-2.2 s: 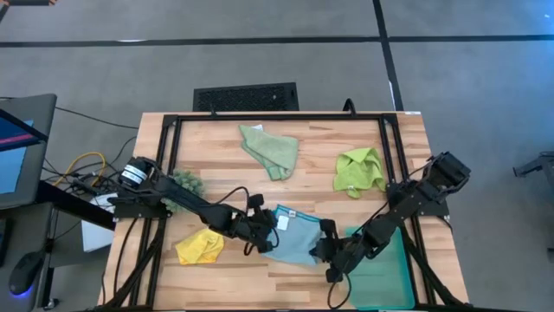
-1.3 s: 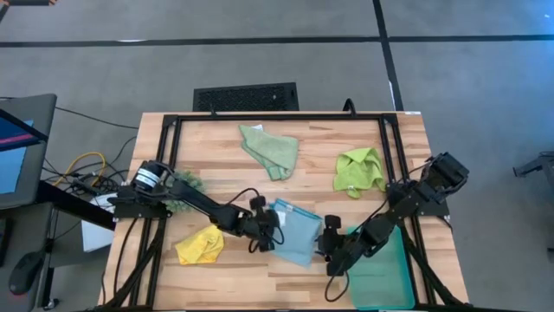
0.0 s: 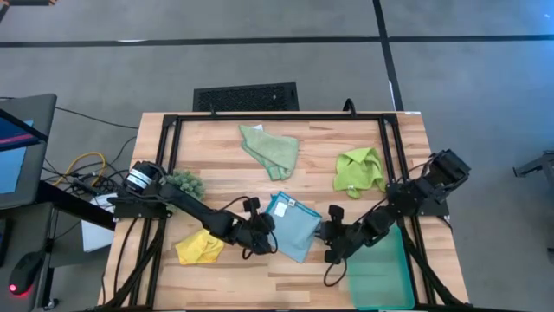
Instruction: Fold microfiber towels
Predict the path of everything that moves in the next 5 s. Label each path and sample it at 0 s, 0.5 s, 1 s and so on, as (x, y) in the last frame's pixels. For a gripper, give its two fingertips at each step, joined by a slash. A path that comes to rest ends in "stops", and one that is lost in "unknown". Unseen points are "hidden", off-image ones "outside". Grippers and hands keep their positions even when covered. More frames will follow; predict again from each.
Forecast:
robot's left gripper: (273, 220)/(273, 220) (272, 218)/(272, 218) (269, 222)/(269, 222) (264, 202)/(267, 207) (268, 200)/(272, 207) (272, 194)/(275, 199) (275, 212)/(275, 216) (297, 225)/(293, 236) (304, 232)/(299, 244) (303, 234)/(298, 245) (301, 222)/(298, 232)
robot's right gripper: (315, 236)/(315, 232) (322, 242)/(322, 238) (327, 223)/(328, 220) (321, 219)/(325, 210) (316, 221)/(320, 213) (309, 229)/(309, 229) (308, 246)/(308, 245) stops

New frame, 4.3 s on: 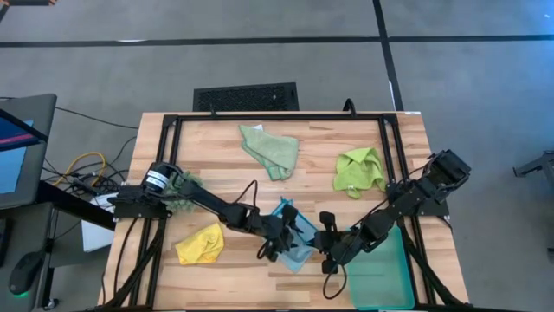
blue microfiber towel: (293, 236) (293, 236) (293, 236) (294, 246) (295, 254) (294, 205) (287, 199) (283, 229) (289, 251) (305, 275) (294, 175)
robot's left gripper: (303, 233)/(297, 245) (304, 228)/(299, 240) (293, 223)/(292, 226) (283, 241)/(283, 241) (280, 258)/(280, 258) (276, 162)/(276, 162) (268, 220)/(268, 220) (266, 283)/(266, 283) (269, 277)/(269, 277) (273, 240)/(273, 241) (266, 166)/(266, 166)
robot's right gripper: (307, 245)/(307, 243) (308, 245)/(308, 243) (309, 246)/(309, 244) (307, 253)/(307, 252) (325, 265)/(324, 264) (319, 171)/(319, 170) (308, 226)/(308, 225) (307, 278)/(307, 277) (308, 270)/(308, 270) (317, 242)/(317, 241) (308, 173)/(308, 172)

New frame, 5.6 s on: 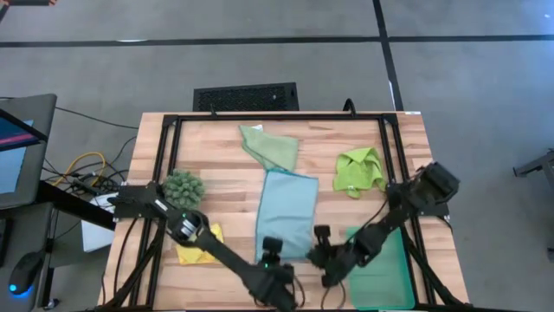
blue microfiber towel: (287, 216) (289, 217) (291, 219) (293, 219) (294, 217) (296, 214) (297, 210) stops
robot's left gripper: (273, 254)/(273, 254) (274, 268)/(274, 268) (276, 257)/(276, 257) (282, 230)/(282, 230) (279, 208)/(279, 208) (285, 215)/(285, 215) (285, 196)/(285, 196) (283, 193)/(283, 193) (273, 182)/(274, 190) (259, 184)/(260, 191) (266, 194)/(266, 197)
robot's right gripper: (306, 256)/(306, 255) (311, 277)/(311, 276) (313, 263)/(313, 262) (313, 231)/(313, 231) (310, 209)/(310, 208) (319, 217)/(319, 216) (318, 192)/(318, 192) (318, 188)/(318, 188) (318, 185)/(318, 184) (312, 189)/(312, 188) (312, 208)/(312, 207)

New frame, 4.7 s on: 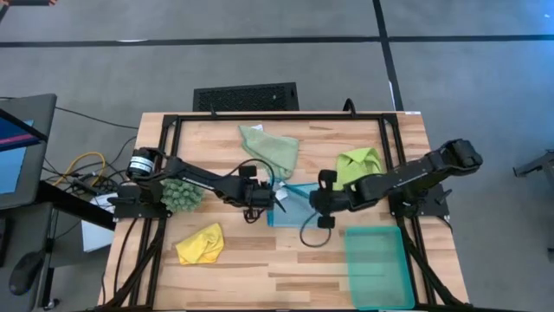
blue microfiber towel: (297, 206) (299, 207) (299, 207) (301, 218) (302, 220) (302, 220) (301, 221) (295, 226) (289, 229) (287, 225) (287, 223)
robot's left gripper: (255, 187)/(255, 192) (272, 191)/(272, 194) (279, 190)/(279, 192) (298, 223)/(295, 235) (305, 207)/(304, 219) (305, 220)/(305, 220) (299, 235)/(299, 235) (280, 275)/(280, 275) (273, 236)/(273, 236) (267, 219)/(267, 219) (271, 226)/(271, 226)
robot's right gripper: (311, 198)/(311, 197) (313, 213)/(313, 212) (313, 231)/(312, 230) (317, 262)/(316, 261) (316, 260)/(315, 259) (318, 260)/(318, 259) (323, 244)/(323, 243) (327, 266)/(327, 265) (317, 236)/(317, 235) (312, 206)/(312, 205) (313, 211)/(313, 210)

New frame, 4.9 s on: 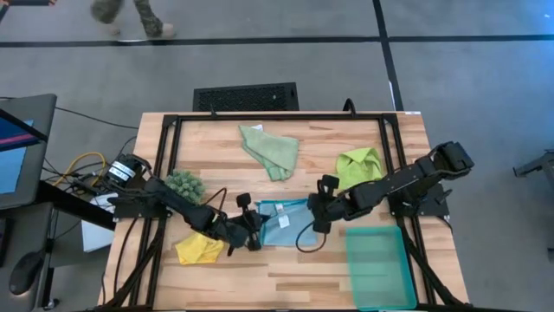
robot's left gripper: (270, 218)/(270, 218) (267, 248)/(267, 248) (263, 222)/(263, 222) (270, 245)/(270, 245) (270, 250)/(270, 250) (265, 237)/(265, 237) (265, 240)/(265, 240) (265, 240)/(265, 240) (265, 240)/(265, 240) (265, 240)/(265, 240) (265, 246)/(265, 246)
robot's right gripper: (312, 203)/(312, 202) (317, 251)/(317, 249) (307, 205)/(307, 204) (315, 250)/(315, 249) (317, 265)/(317, 263) (307, 233)/(307, 231) (311, 235)/(311, 223) (308, 244)/(307, 235) (313, 245)/(312, 238) (310, 241)/(310, 234) (309, 240)/(309, 239)

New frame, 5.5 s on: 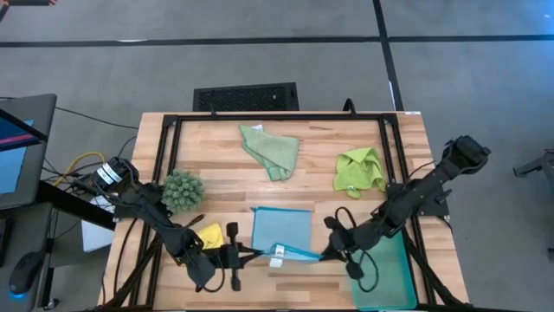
blue microfiber towel: (283, 234) (285, 241) (295, 259) (294, 225) (293, 202) (283, 230) (280, 236) (280, 237) stops
robot's left gripper: (264, 252)/(264, 252) (265, 250)/(265, 250) (272, 274)/(272, 274) (292, 191)/(292, 191) (290, 222)/(290, 222) (278, 264)/(278, 264) (282, 267)/(282, 267) (283, 268)/(283, 268) (284, 255)/(284, 262) (296, 262)/(294, 271) (295, 267)/(295, 269)
robot's right gripper: (319, 259)/(318, 258) (315, 248)/(314, 247) (331, 271)/(330, 270) (323, 176)/(323, 175) (318, 224)/(319, 223) (317, 268)/(317, 266) (313, 271)/(311, 258) (290, 266)/(290, 256) (294, 268)/(294, 266) stops

